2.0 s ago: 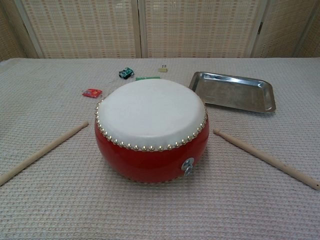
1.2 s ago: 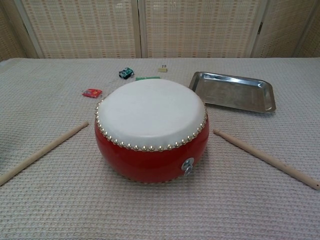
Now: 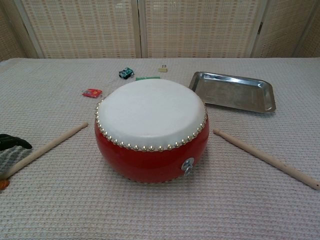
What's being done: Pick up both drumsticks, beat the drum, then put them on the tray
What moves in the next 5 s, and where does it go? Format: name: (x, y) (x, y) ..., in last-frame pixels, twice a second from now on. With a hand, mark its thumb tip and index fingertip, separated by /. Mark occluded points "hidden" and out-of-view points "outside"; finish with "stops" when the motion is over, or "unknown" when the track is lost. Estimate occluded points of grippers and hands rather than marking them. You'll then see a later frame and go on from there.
wooden drumstick: (41, 151) (40, 149) (30, 163) (30, 160) (30, 159) (29, 158) (22, 143) (4, 105) (7, 131) (5, 171) (6, 176)
left robot hand: (8, 182)/(31, 148) (7, 179)/(23, 157) outside (0, 167)/(13, 142) (15, 166)/(25, 151) (21, 165)/(25, 155) (13, 155)/(16, 148) (0, 128)/(2, 125) (0, 114)/(1, 109) (0, 116)/(14, 100) (0, 118)/(6, 103)

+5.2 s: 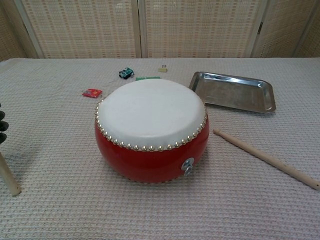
wooden drumstick: (7, 174) (7, 179) (5, 182) (5, 184) (5, 182) (6, 183) (5, 185) hidden hidden (10, 69) (13, 71)
left robot hand: (0, 118)/(1, 106) (0, 125)/(2, 121) (0, 133)/(3, 134) (3, 138)/(10, 149) (12, 143)/(13, 154) (20, 155)/(12, 160) (24, 160)/(11, 163) (18, 147)/(6, 152) (8, 118)/(1, 121) (3, 91)/(0, 93) (1, 86)/(0, 88)

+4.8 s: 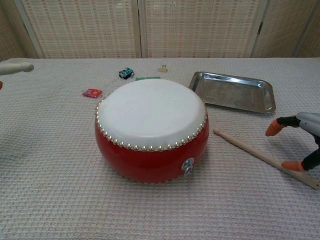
wooden drumstick: (13, 68) (13, 74) (12, 75) (13, 76) (12, 78) (13, 79) (12, 80) (10, 81) (9, 79) stops
wooden drumstick: (269, 159) (269, 159) (273, 149) (272, 150) (269, 153) (269, 160) (269, 161) (266, 160) (262, 140) (269, 105) (280, 100)
left robot hand: (2, 84)/(0, 86) (1, 90)/(0, 91) (1, 91)/(0, 92) (1, 92)/(0, 93) outside (2, 94)/(0, 95) outside outside outside outside outside
right robot hand: (282, 164)/(267, 134) (277, 173)/(262, 145) (290, 157)/(278, 143) (266, 149)/(251, 130) (251, 151)/(240, 136) (252, 160)/(240, 149) (252, 162)/(240, 151) (250, 164)/(242, 155) (249, 142)/(246, 132) (265, 101)/(263, 94) (274, 89)/(266, 83)

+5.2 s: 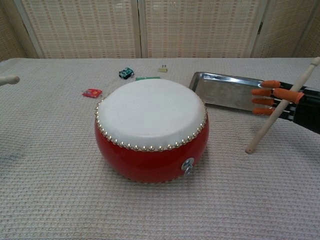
wooden drumstick: (9, 80) (7, 80) (6, 79) (6, 82) (9, 86) (11, 88) (19, 76) (43, 64) (58, 60) (70, 58) (86, 92)
wooden drumstick: (283, 105) (282, 104) (279, 103) (276, 101) (260, 100) (250, 102) (234, 73) (218, 78) (214, 83) (212, 84) (195, 49)
left robot hand: outside outside outside outside outside outside (19, 84)/(8, 86) (45, 72)/(33, 73) (56, 69)/(44, 69) (63, 67)/(52, 67) (78, 98)/(67, 97)
right robot hand: (274, 91)/(262, 85) (262, 106)/(256, 99) (246, 123)/(255, 120) (239, 127)/(270, 127) (238, 121)/(266, 125) (239, 115)/(266, 115) (233, 85)/(258, 78) (221, 89)/(237, 81) (217, 94)/(232, 86) (214, 94)/(230, 87) (199, 62)/(220, 51)

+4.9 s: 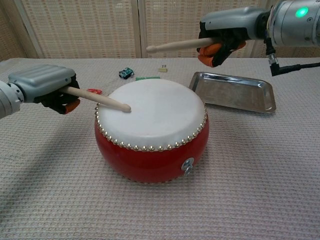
wooden drumstick: (87, 95) (78, 73) (82, 81) (82, 76) (84, 78) (67, 59) (61, 68) (56, 68) (57, 68) (75, 67) (106, 72)
wooden drumstick: (194, 43) (200, 82) (196, 72) (202, 76) (201, 59) (214, 78) (246, 61) (240, 80) (236, 97) (235, 94) (234, 94)
left robot hand: (79, 101)/(69, 101) (68, 75)/(57, 75) (73, 84)/(62, 83) (71, 78)/(60, 78) (72, 80)/(61, 80) (59, 65)/(47, 65) (53, 73)/(41, 73) (48, 73)/(36, 73) (49, 72)/(37, 72) (65, 70)/(53, 70) (92, 72)/(81, 72)
right robot hand: (198, 57)/(220, 47) (203, 91)/(219, 83) (201, 83)/(218, 74) (205, 87)/(222, 78) (206, 70)/(225, 61) (217, 88)/(232, 81) (248, 72)/(263, 64) (240, 92)/(246, 79) (229, 99)/(222, 77) (218, 76)/(207, 55) (194, 55)/(188, 41)

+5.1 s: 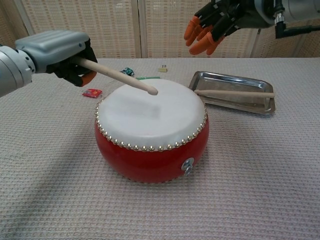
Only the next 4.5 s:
wooden drumstick: (111, 73) (127, 69) (134, 68) (137, 73) (139, 71) (143, 70) (145, 69) (145, 68) (142, 65) (142, 62)
left robot hand: (95, 73)/(85, 72) (108, 70)/(99, 69) (115, 69)/(105, 68) (117, 72)/(107, 71) (117, 73)/(109, 71) (119, 71)/(111, 70) (120, 70)/(113, 68) (119, 70)/(113, 68) (118, 71)/(108, 70) (118, 78)/(110, 75)
right robot hand: (191, 52)/(186, 39) (150, 80)/(148, 64) (137, 85)/(138, 68) (133, 81)/(135, 70) (131, 76)/(134, 67) (134, 76)/(138, 65) (135, 74)/(139, 64) (134, 73)/(139, 62) (139, 72)/(146, 60) (142, 71)/(149, 59)

